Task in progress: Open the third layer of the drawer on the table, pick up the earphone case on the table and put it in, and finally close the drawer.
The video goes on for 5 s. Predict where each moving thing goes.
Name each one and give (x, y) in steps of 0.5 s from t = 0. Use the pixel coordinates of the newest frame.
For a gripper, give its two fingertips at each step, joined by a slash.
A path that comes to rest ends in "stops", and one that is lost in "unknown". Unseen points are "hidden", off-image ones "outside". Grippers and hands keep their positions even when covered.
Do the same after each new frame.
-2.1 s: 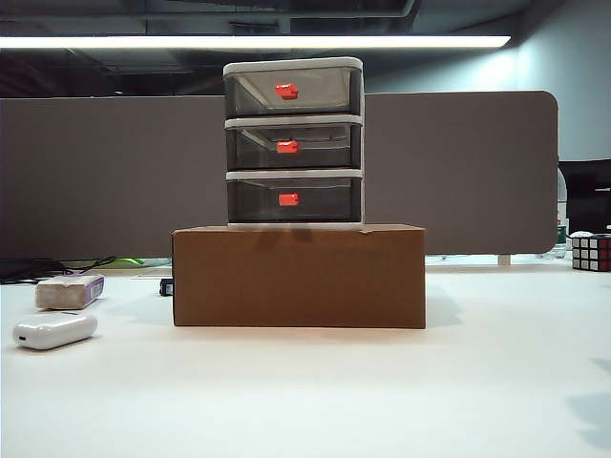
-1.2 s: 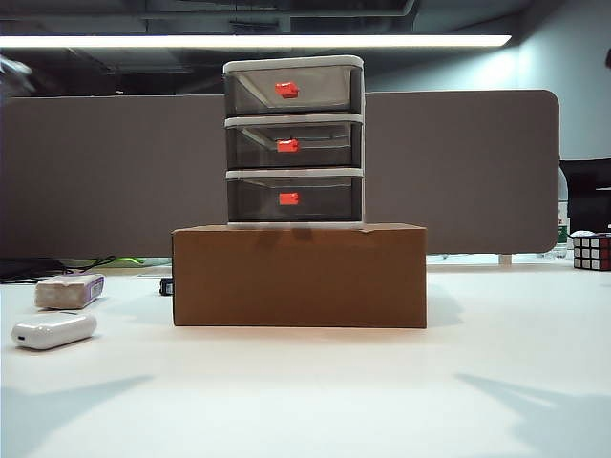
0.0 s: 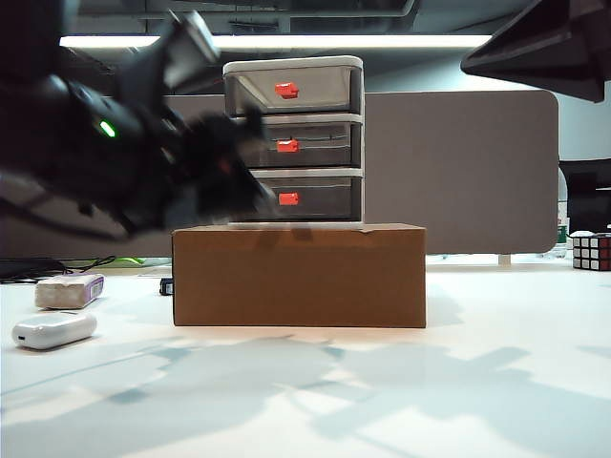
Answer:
robot's left gripper: (243, 208)/(272, 201) (262, 229)/(301, 226) (265, 210)/(306, 205) (262, 213)/(303, 210) (260, 217)/(299, 214) (270, 207)/(308, 203) (274, 198)/(311, 195) (276, 199)/(312, 196) (282, 200)/(301, 199) (289, 202)/(295, 202) (289, 203)/(295, 202)
robot's right gripper: (466, 69)/(466, 69) (466, 86)/(466, 86) (466, 91)/(466, 91) (466, 91)/(466, 91) (466, 91)/(466, 91) (465, 91)/(465, 91) (466, 91)/(466, 91) (466, 91)/(466, 91) (466, 91)/(466, 91) (453, 82)/(453, 82) (367, 77)/(367, 77)

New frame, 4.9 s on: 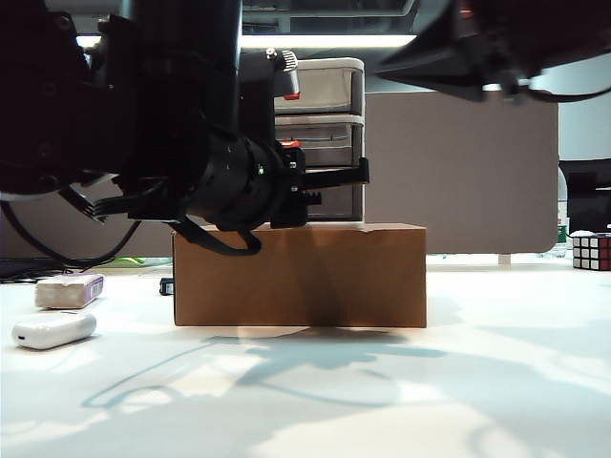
robot's left gripper: (289, 202)/(295, 202) (289, 203)/(295, 202) (288, 207)/(294, 207) (291, 218)/(297, 218) (280, 231)/(286, 231) (271, 220)/(296, 219) (303, 214)/(326, 212) (285, 219)/(308, 219) (283, 207)/(316, 206) (292, 197)/(325, 196) (296, 202)/(316, 202)
robot's right gripper: (375, 75)/(375, 75) (329, 110)/(329, 110) (325, 117)/(325, 117) (327, 120)/(327, 120) (328, 120)/(328, 120) (328, 122)/(328, 122) (329, 125)/(329, 125) (329, 127)/(329, 127) (330, 131)/(330, 131) stops

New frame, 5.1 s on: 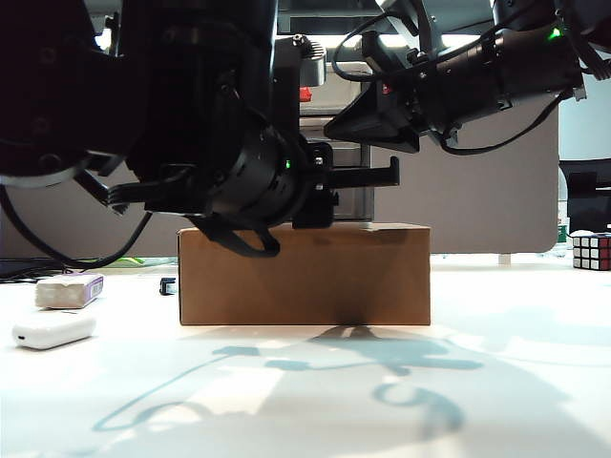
white earphone case: (54, 331) (54, 331) (54, 331) (54, 331) (54, 331) (54, 331) (54, 331) (54, 331) (57, 330) (82, 277) (203, 157)
robot's left gripper: (296, 202)/(312, 202) (300, 202)/(306, 202) (313, 197)/(319, 197) (262, 201)/(307, 202) (107, 96)/(155, 94) outside/(17, 195) (36, 304)/(80, 306) (30, 329)/(77, 337) (63, 334)/(89, 337) (75, 290)/(98, 290) (224, 113)/(246, 110)
robot's right gripper: (330, 135)/(330, 135) (331, 136)/(331, 136) (331, 135)/(331, 135) (331, 135)/(331, 135) (330, 152)/(330, 152) (329, 155)/(329, 155) (329, 161)/(329, 161) stops

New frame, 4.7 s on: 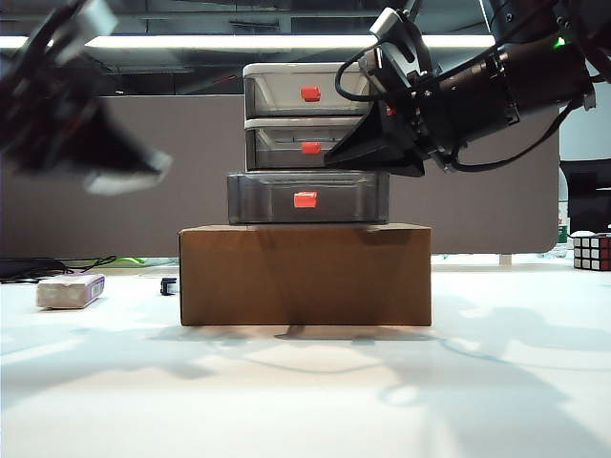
white earphone case: (127, 175) (267, 143) (295, 190) (295, 206) (296, 206) (298, 207) stops
robot's left gripper: (129, 181)/(151, 179) (287, 130)/(310, 127) (303, 174)/(340, 172) (279, 77)/(284, 74) (280, 191)/(282, 190) (286, 193)/(289, 193) (292, 185)/(295, 186) (277, 181)/(280, 182) (157, 111)/(160, 111) (68, 135)/(71, 134) (36, 137)/(39, 135)
robot's right gripper: (330, 165)/(330, 165) (335, 119)/(335, 119) (349, 67)/(349, 67) (349, 55)/(349, 55) (348, 47)/(348, 47) (348, 47)/(348, 47) (349, 64)/(349, 64) (357, 57)/(357, 57) (445, 17)/(445, 17) (559, 131)/(559, 131) (589, 135)/(589, 135)

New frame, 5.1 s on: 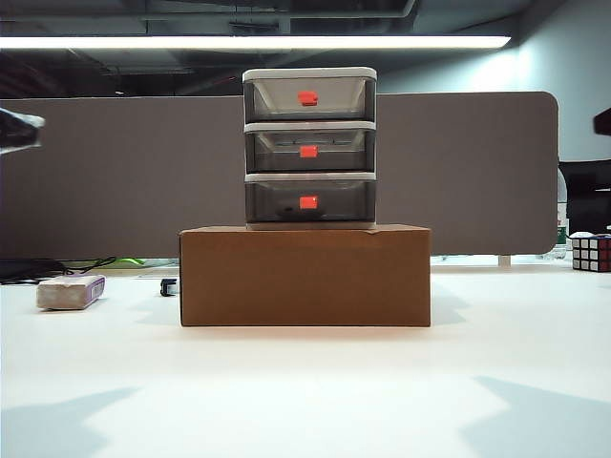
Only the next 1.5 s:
robot's left gripper: (27, 134)/(30, 132) outside outside outside
robot's right gripper: (596, 134)/(596, 134) outside outside outside

